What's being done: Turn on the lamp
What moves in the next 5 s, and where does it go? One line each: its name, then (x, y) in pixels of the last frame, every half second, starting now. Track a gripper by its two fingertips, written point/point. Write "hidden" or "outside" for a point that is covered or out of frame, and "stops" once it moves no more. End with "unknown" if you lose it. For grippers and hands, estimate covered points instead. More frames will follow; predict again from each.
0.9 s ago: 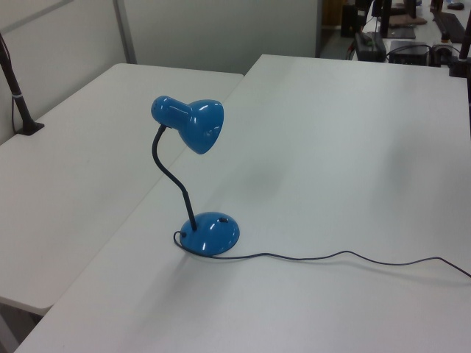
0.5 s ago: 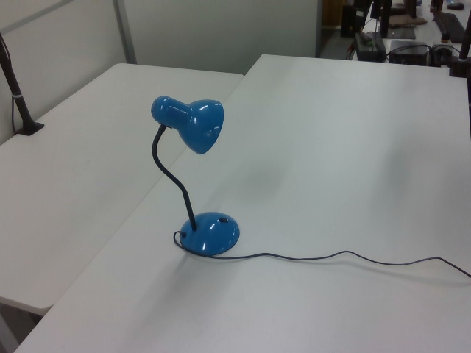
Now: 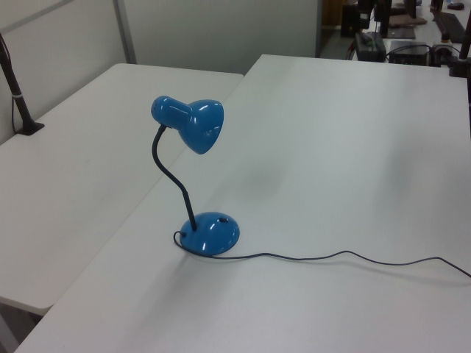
gripper: (378, 21)/(365, 29) (378, 22)/(365, 30) (376, 23)/(364, 31) (376, 24)/(365, 31) (370, 31)/(360, 37) (344, 45)/(339, 52) (291, 93)/(291, 93) (259, 134)/(259, 135) (242, 177)/(242, 178) (234, 203)/(234, 203) (231, 205)/(231, 206)

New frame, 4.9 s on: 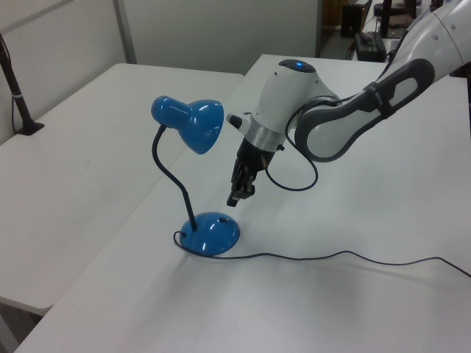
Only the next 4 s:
gripper: (231, 204)/(231, 205) (230, 208)/(230, 209) (227, 218)/(227, 219) (220, 216)/(221, 217) (219, 219)/(219, 220) (215, 218)/(215, 219) (217, 197)/(217, 198) (282, 149)/(281, 150) (339, 95)/(336, 99)

